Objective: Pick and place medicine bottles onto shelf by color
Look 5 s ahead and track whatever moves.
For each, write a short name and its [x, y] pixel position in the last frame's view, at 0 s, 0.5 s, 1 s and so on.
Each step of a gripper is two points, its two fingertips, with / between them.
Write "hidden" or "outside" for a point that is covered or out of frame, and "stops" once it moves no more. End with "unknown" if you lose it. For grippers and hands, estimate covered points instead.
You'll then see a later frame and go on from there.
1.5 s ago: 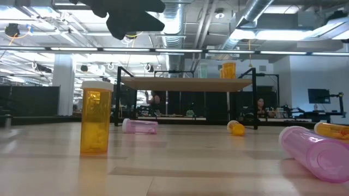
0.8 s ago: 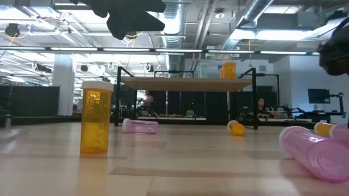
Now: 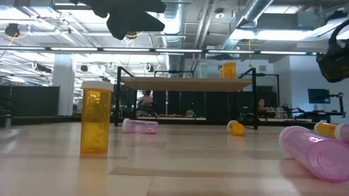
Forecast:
pink medicine bottle with white cap: [346, 134] [324, 99] [302, 65] [280, 30] hidden hidden hidden hidden hidden hidden hidden
robot's left gripper: [163, 27]/[164, 12] [163, 28]/[163, 12] [162, 25]/[161, 10] outside outside outside outside outside outside stops
robot's right gripper: outside outside outside [287, 41]/[286, 50] outside/[228, 9] outside outside outside outside outside outside

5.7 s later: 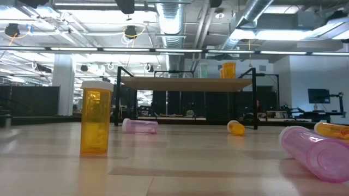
pink medicine bottle with white cap: hidden hidden hidden hidden [161, 4] [161, 9] [161, 11] [160, 12] [159, 14] [159, 16] [160, 18]
robot's left gripper: outside outside outside outside [162, 4]/outside [162, 16]/[162, 10] [161, 17]/[162, 11] [161, 19]/[161, 13] [161, 19]/[161, 13] [159, 25]/[159, 19] [159, 25]/[159, 20]
robot's right gripper: outside outside outside outside outside/[184, 3] outside outside outside/[163, 9] outside/[164, 10] [161, 0]/[164, 11] [163, 3]/[165, 12]

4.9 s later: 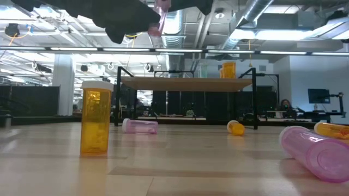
pink medicine bottle with white cap: [159, 17] [162, 21] [170, 31] [179, 42] [189, 53] [188, 62] [187, 69] [186, 71] [188, 74] stops
robot's left gripper: [159, 25]/[159, 20] [158, 30]/[158, 22] [138, 42]/[139, 36] [137, 43]/[138, 38] [143, 52]/[146, 50] [147, 59]/[151, 58] stops
robot's right gripper: [163, 3]/[165, 12] [165, 7]/[167, 15] [167, 17]/[170, 23] [176, 30]/[180, 33] [187, 46]/[191, 48] [184, 58]/[187, 60] [186, 62]/[190, 63] [184, 65]/[187, 67] [185, 66]/[188, 67] [185, 68]/[189, 70] [185, 69]/[189, 71]

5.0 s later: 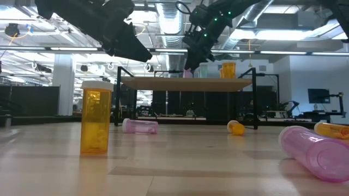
robot's left gripper: [147, 60]/[151, 58] [147, 60]/[151, 58] [148, 60]/[151, 57] [142, 55]/[140, 47] [133, 63]/[132, 58] [129, 116]/[126, 122] [122, 111]/[117, 115] [116, 102]/[109, 103] [117, 100]/[108, 100] [119, 101]/[111, 101] [126, 89]/[119, 87]
robot's right gripper: [185, 69]/[189, 71] [183, 65]/[189, 68] [194, 27]/[199, 34] outside/[210, 17] [214, 20]/[215, 36] [194, 54]/[198, 65] [195, 49]/[198, 63] [190, 51]/[194, 63] stops

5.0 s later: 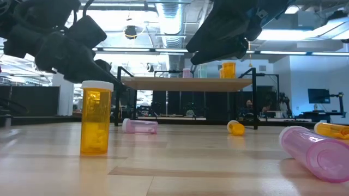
robot's left gripper: [126, 89]/[119, 87] [128, 113]/[121, 115] [131, 117]/[125, 120] [129, 121]/[123, 123] [128, 122]/[122, 124] [126, 123]/[119, 126] [130, 121]/[124, 124] [128, 123]/[120, 126] [135, 135]/[129, 140] [130, 138]/[123, 144] [123, 131]/[116, 134]

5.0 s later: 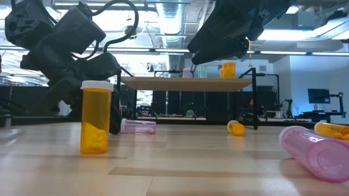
pink medicine bottle with white cap: [139, 127] [139, 127] [139, 127] [140, 120] [144, 87] [143, 65] [143, 43] [143, 27] [144, 24] [142, 25] [140, 26]
robot's left gripper: [123, 131]/[116, 134] [127, 127]/[122, 129] [126, 128]/[121, 131] [127, 127]/[124, 129] [131, 84]/[126, 82] [126, 59]/[120, 55] [129, 44]/[122, 38] [131, 37]/[125, 31] [131, 37]/[125, 31] [129, 38]/[122, 32] [127, 42]/[119, 36]
robot's right gripper: [188, 51]/[193, 63] [188, 51]/[193, 63] [188, 51]/[193, 63] [188, 51]/[193, 63] [181, 41]/[187, 55] [161, 19]/[168, 38] [160, 15]/[168, 35] [160, 11]/[167, 32] [158, 5]/[164, 26] [143, 20]/[153, 36] [142, 19]/[152, 36]

